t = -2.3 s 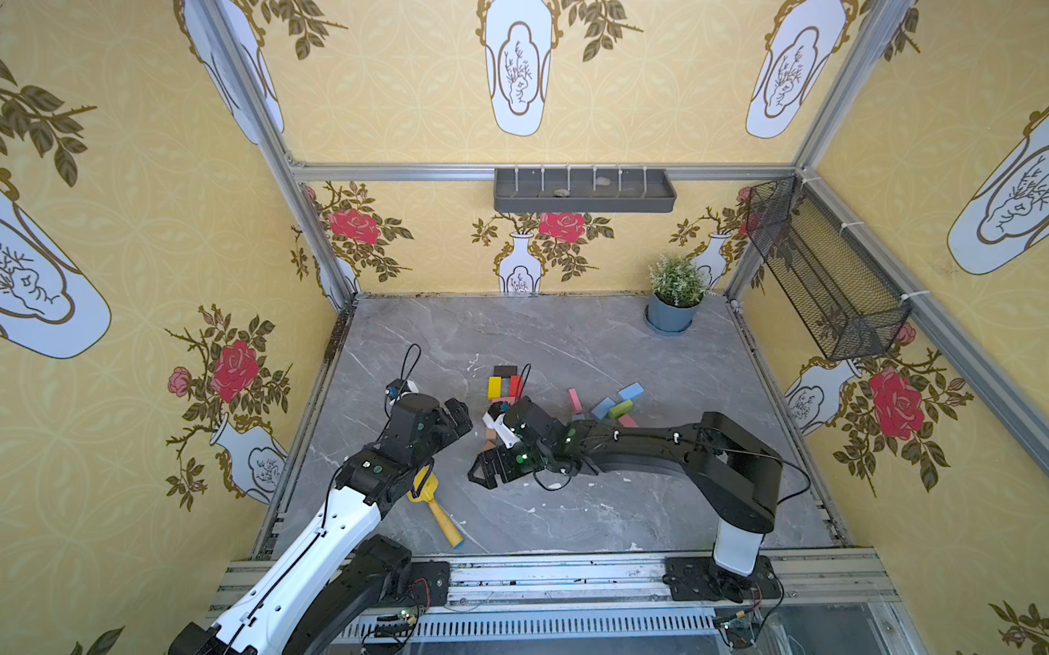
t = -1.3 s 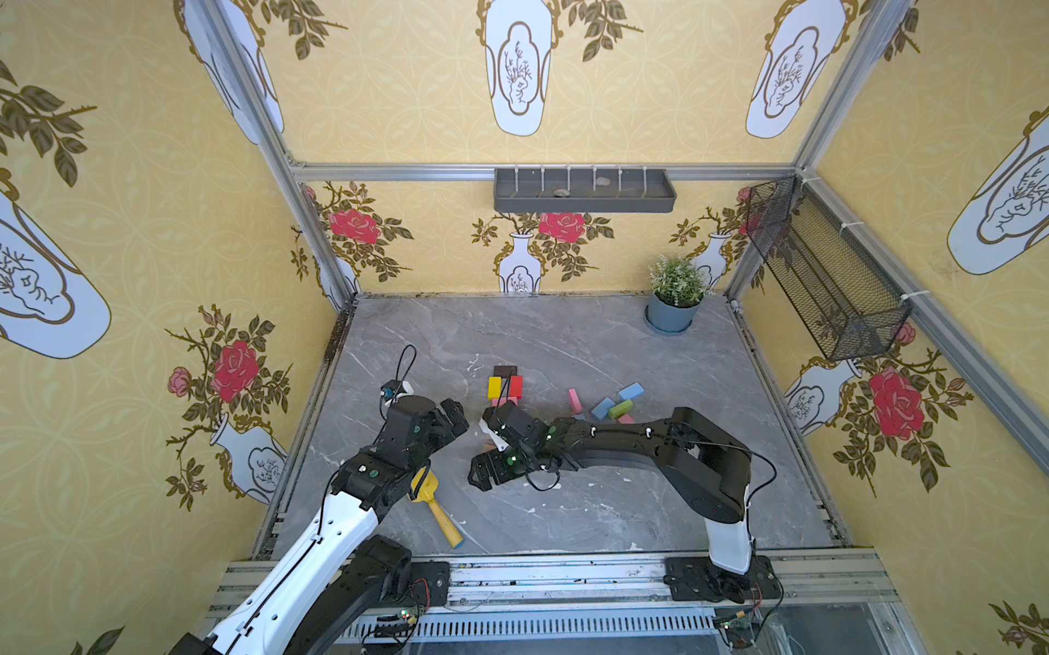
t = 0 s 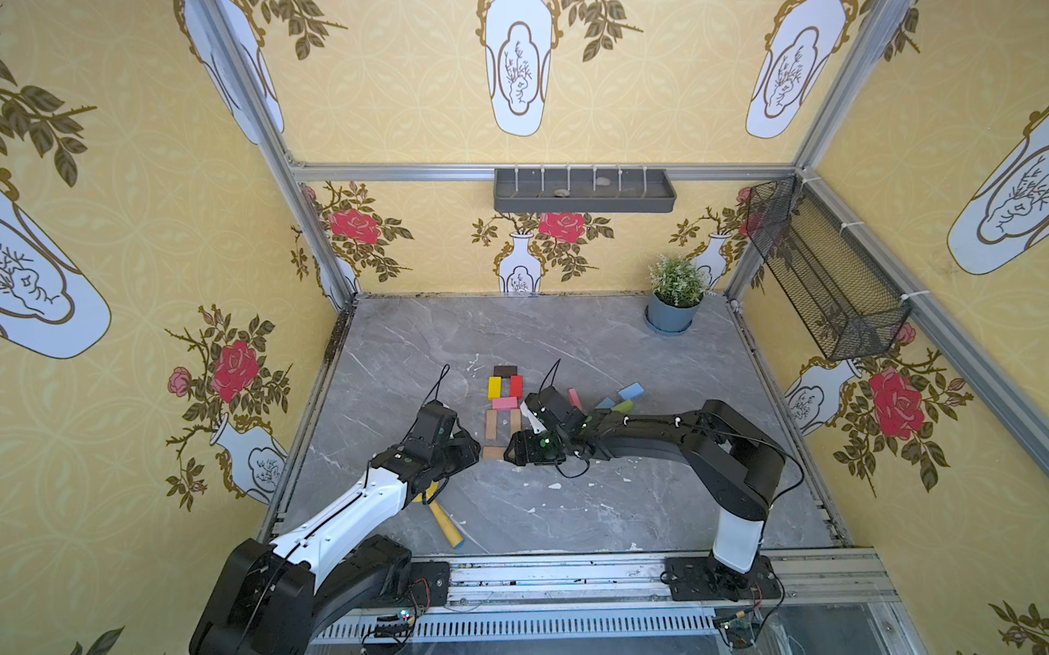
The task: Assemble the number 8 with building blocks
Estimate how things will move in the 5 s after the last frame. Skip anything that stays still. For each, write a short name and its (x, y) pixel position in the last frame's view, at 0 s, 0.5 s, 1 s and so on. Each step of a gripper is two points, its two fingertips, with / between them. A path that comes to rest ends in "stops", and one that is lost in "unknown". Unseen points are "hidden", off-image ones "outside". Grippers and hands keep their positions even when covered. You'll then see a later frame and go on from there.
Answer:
robot's left gripper: (467, 453)/(480, 447) (478, 454)/(486, 450) (486, 450)/(487, 449) (488, 446)/(489, 445) (484, 452)/(489, 450) (471, 450)/(483, 444) (468, 451)/(491, 438) (486, 451)/(517, 436) (502, 453)/(533, 439) stops
robot's right gripper: (505, 456)/(526, 455) (507, 452)/(522, 453) (510, 452)/(518, 453) (513, 449)/(519, 450) (512, 448)/(521, 449) (512, 447)/(523, 448) (509, 447)/(523, 449) (524, 424)/(552, 423) (582, 402)/(616, 407) stops

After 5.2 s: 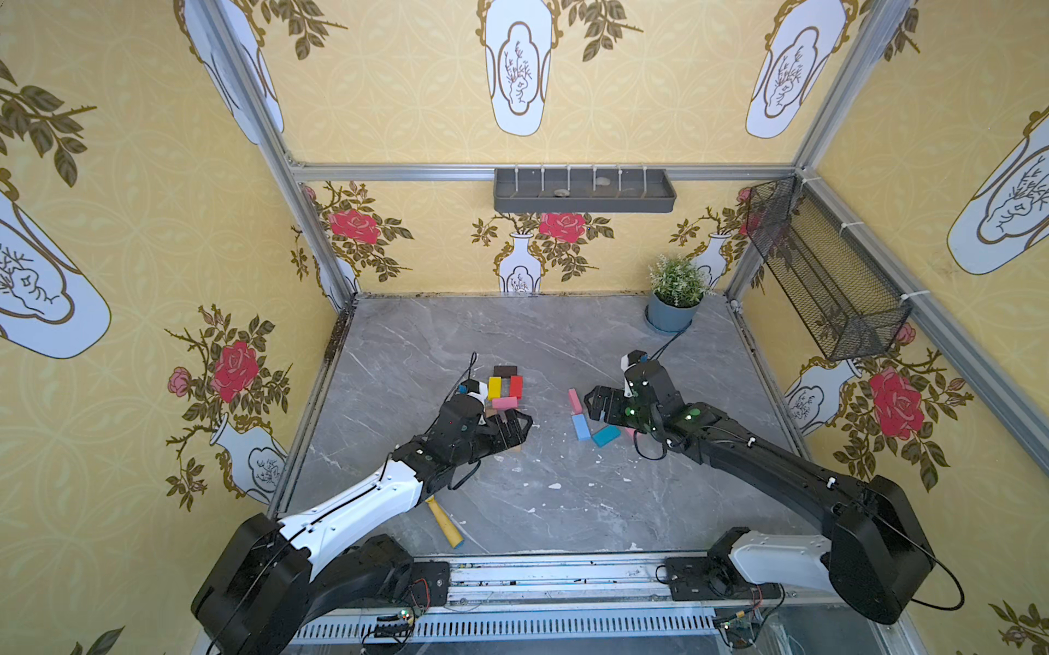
pink block: (575, 400) (575, 401) (578, 402) (585, 404) (579, 392) (572, 377) (572, 377) (572, 379) stops
robot's left gripper: (500, 433)/(531, 421) (481, 425)/(517, 416) (475, 431)/(511, 422) stops
robot's right gripper: (588, 399)/(622, 405) (576, 390)/(610, 392) (568, 391)/(587, 390) (577, 394)/(584, 395) (572, 378)/(576, 381) (568, 361)/(576, 367) (574, 357)/(594, 365) (550, 359)/(574, 364) (528, 368)/(552, 368) (552, 368)/(586, 368) (549, 376)/(583, 372)

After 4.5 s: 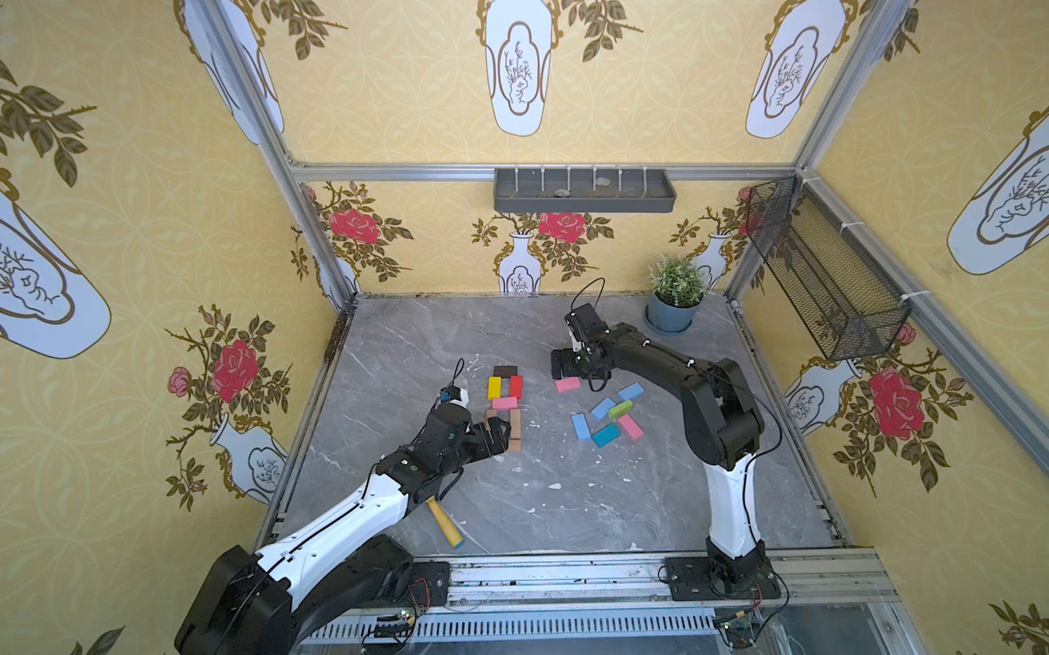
robot's left gripper: (473, 437)/(509, 426) (473, 437)/(509, 426) (473, 437)/(509, 427) (473, 438)/(509, 427) (473, 438)/(509, 427) (473, 435)/(509, 425) (472, 424)/(509, 418) (477, 411)/(516, 409) (508, 399)/(550, 408) (504, 396)/(547, 410) (511, 390)/(553, 408)
robot's right gripper: (552, 368)/(586, 368) (549, 376)/(583, 372) (550, 382)/(575, 378) (557, 376)/(577, 372) (558, 360)/(582, 358) (558, 354)/(591, 352) (566, 363)/(604, 357) (589, 394)/(630, 386) (602, 389)/(645, 383) (615, 383)/(657, 381) (638, 376)/(682, 378)

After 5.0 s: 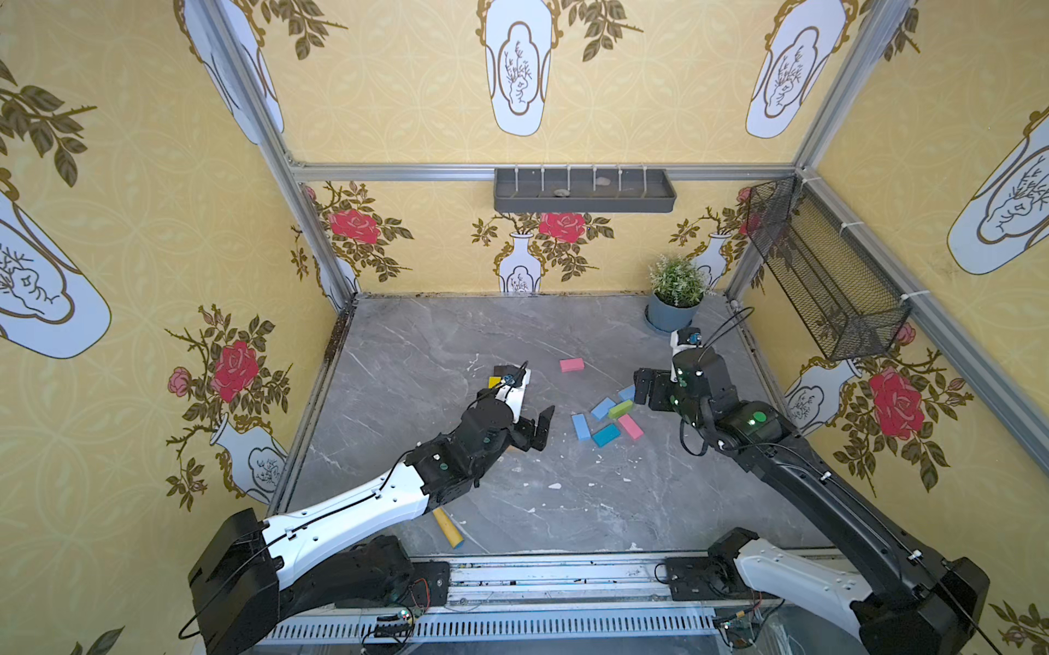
light blue block: (580, 426) (580, 426) (580, 426) hidden hidden hidden hidden hidden hidden hidden (569, 401)
robot's left gripper: (511, 390)/(553, 408) (562, 401)/(587, 437) (575, 417)/(592, 444) (576, 419)/(590, 443) (577, 419)/(590, 444) (574, 415)/(588, 441) (575, 416)/(588, 443) (572, 412)/(585, 433) (564, 393)/(579, 412) (554, 375)/(578, 401) (503, 368)/(542, 390)
robot's right gripper: (638, 376)/(682, 378) (640, 378)/(683, 384) (641, 383)/(683, 390) (642, 385)/(684, 391) (642, 387)/(684, 393) (643, 391)/(685, 397) (643, 392)/(685, 398) (643, 394)/(685, 399) (639, 398)/(681, 403) (638, 399)/(680, 405) (594, 397)/(636, 397)

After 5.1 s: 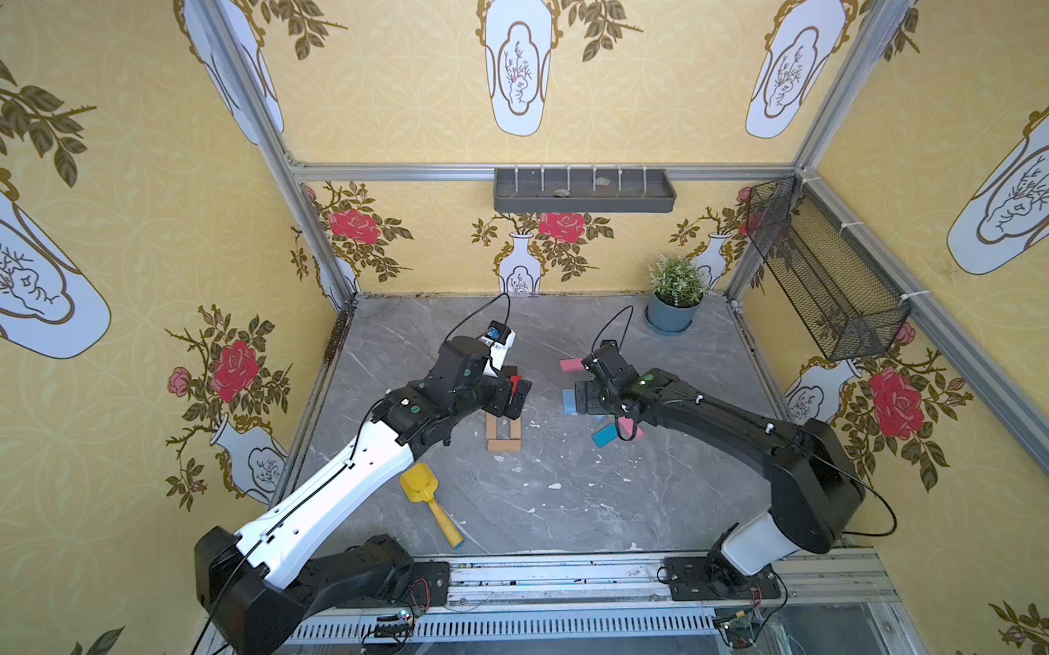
light blue block: (569, 401) (569, 401) (569, 401) hidden hidden hidden hidden hidden hidden (562, 378) (562, 378)
robot's left gripper: (488, 366)/(530, 386) (467, 388)/(509, 409) (465, 389)/(507, 411) (455, 385)/(499, 407) (455, 385)/(499, 407) (453, 386)/(497, 407) (453, 386)/(496, 408) (453, 386)/(496, 408) (450, 386)/(494, 408) (445, 396)/(489, 417) (445, 398)/(490, 419)
robot's right gripper: (583, 395)/(621, 394) (559, 395)/(587, 394) (562, 397)/(574, 396) (564, 390)/(573, 389) (561, 384)/(570, 383) (559, 379)/(568, 379) (558, 376)/(567, 376) (558, 374)/(567, 374) (550, 364)/(585, 366) (607, 384)/(645, 395) (615, 401)/(644, 411)

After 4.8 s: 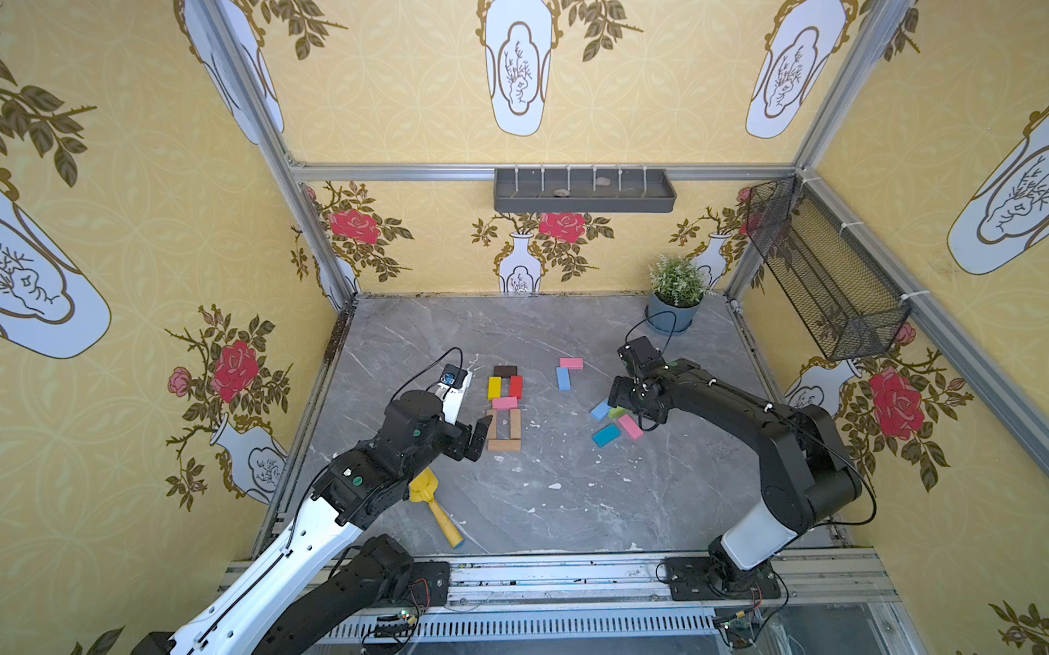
robot's right gripper: (616, 398)/(647, 409) (616, 402)/(637, 409) (618, 402)/(633, 407) (617, 399)/(634, 405) (621, 399)/(641, 406) (618, 400)/(640, 408) (619, 403)/(637, 409) (625, 386)/(632, 387) (624, 398)/(639, 402) stops

